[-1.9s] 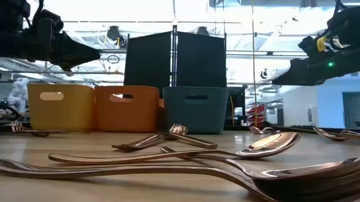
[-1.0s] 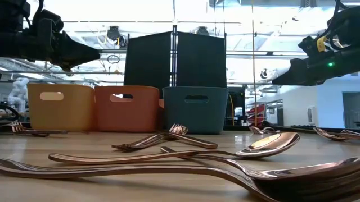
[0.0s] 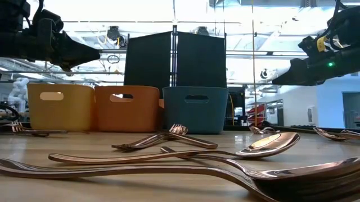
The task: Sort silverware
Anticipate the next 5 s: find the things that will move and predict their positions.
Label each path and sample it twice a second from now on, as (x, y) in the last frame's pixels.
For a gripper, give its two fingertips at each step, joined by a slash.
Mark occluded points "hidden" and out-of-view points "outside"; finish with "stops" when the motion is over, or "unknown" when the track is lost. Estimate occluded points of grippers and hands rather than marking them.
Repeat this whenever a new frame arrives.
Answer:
robot's left gripper: (99, 57)/(99, 54) (99, 57)/(99, 54) (99, 57)/(99, 54) (99, 56)/(99, 53) (99, 56)/(97, 47) (105, 61)/(107, 52) (119, 65)/(121, 61) (109, 76)/(108, 72) (77, 101)/(67, 99) (67, 120)/(55, 120) (60, 136)/(46, 138)
robot's right gripper: (273, 83)/(276, 83) (273, 83)/(276, 83) (273, 83)/(276, 83) (272, 82)/(276, 82) (272, 78)/(276, 78) (271, 76)/(275, 77) (259, 41)/(261, 44) (219, 50)/(219, 55) (216, 59)/(214, 63) (217, 61)/(215, 65) (218, 63)/(216, 66)

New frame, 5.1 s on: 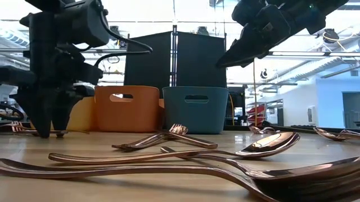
copper table knife: (33, 132) (31, 131) (35, 121) (47, 110) (70, 106) (84, 105) (90, 104) (94, 104) (91, 103) stops
robot's left gripper: (60, 137)/(47, 140) (56, 138)/(52, 139) (68, 117)/(67, 117) (91, 91)/(91, 91) (125, 77)/(125, 77) (132, 78)/(132, 78) (136, 75)/(136, 75) (139, 73)/(139, 73) (134, 81)/(131, 79) (115, 116)/(109, 116) (112, 102)/(108, 101)
robot's right gripper: (218, 62)/(216, 66) (218, 63)/(215, 66) (218, 63)/(215, 66) (215, 60)/(213, 64) (165, 52)/(166, 57) (141, 59)/(143, 64) (143, 66)/(146, 70) stops

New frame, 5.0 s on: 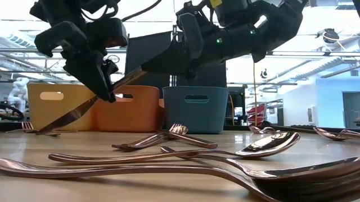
copper table knife: (89, 103) (91, 103) (110, 53) (130, 36) (110, 57) hidden hidden hidden hidden hidden hidden
robot's left gripper: (112, 102)/(108, 101) (113, 102)/(112, 102) (122, 55)/(122, 55) (135, 42)/(135, 43) (106, 57)/(105, 57) (82, 66)/(82, 66) (79, 89)/(79, 89) (87, 95)/(78, 94) (115, 64)/(110, 67) (136, 36)/(129, 31) (175, 94)/(163, 97)
robot's right gripper: (145, 68)/(145, 68) (145, 66)/(145, 67) (176, 22)/(177, 30) (217, 54)/(221, 53) (222, 59)/(226, 57) (224, 62)/(228, 60) (220, 61)/(225, 59) (219, 60)/(224, 58) (214, 52)/(217, 52) (221, 45)/(219, 53) (236, 52)/(234, 59)

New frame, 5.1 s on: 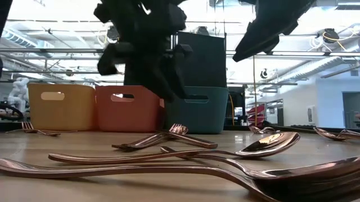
copper table knife: (187, 139) (187, 139) (187, 139) (185, 122) (182, 105) (179, 88) (144, 83) (109, 78) (80, 74) hidden hidden
copper spoon: (156, 137) (154, 137) (152, 137) (151, 137) (149, 137) stops
robot's left gripper: (183, 99)/(172, 104) (192, 128)/(181, 134) (184, 134)/(173, 139) (179, 149)/(169, 153) (182, 144)/(180, 145) (179, 87)/(179, 87) (108, 60)/(108, 60) (89, 60)/(89, 60) (78, 69)/(78, 69) (67, 84)/(67, 84) (81, 93)/(74, 91)
robot's right gripper: (238, 52)/(236, 59) (239, 56)/(236, 61) (234, 57)/(233, 60) (234, 57)/(233, 60) (235, 58)/(233, 61) (239, 51)/(238, 54) (240, 53)/(239, 55) (235, 48)/(235, 51) (234, 49)/(235, 51) (235, 52)/(236, 53) (236, 56)/(236, 57)

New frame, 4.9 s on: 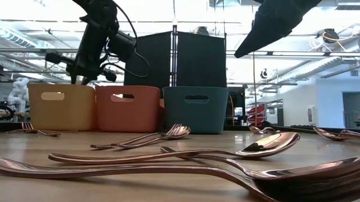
robot's left gripper: (78, 92)/(73, 90) (99, 84)/(90, 84) (96, 60)/(96, 54) outside outside outside outside outside outside outside outside
robot's right gripper: (236, 56)/(236, 56) (236, 56)/(236, 56) (231, 51)/(232, 52) (229, 45)/(229, 49) (226, 40)/(228, 47) (216, 24)/(219, 37) (217, 12)/(219, 27) stops

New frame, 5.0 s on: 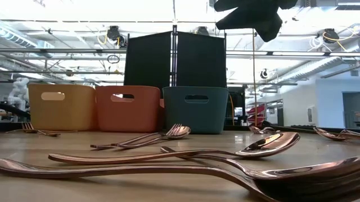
copper table knife: hidden (83, 30) (86, 43) (90, 64) hidden hidden hidden hidden hidden hidden hidden
robot's left gripper: outside (38, 34)/(33, 35) (104, 41)/(102, 42) (90, 61)/(89, 62) (73, 82)/(72, 82) (82, 95)/(75, 95) (95, 85)/(84, 86) (121, 60)/(116, 62) (166, 34)/(162, 29) (252, 54)/(255, 54) (336, 81)/(344, 88)
robot's right gripper: (216, 11)/(218, 26) (213, 14)/(216, 28) (212, 36)/(216, 45) (217, 57)/(221, 61) (223, 68)/(226, 70) (216, 73)/(220, 73) (203, 57)/(208, 57) (228, 75)/(231, 75) (291, 93)/(288, 92) (339, 70)/(335, 72) outside

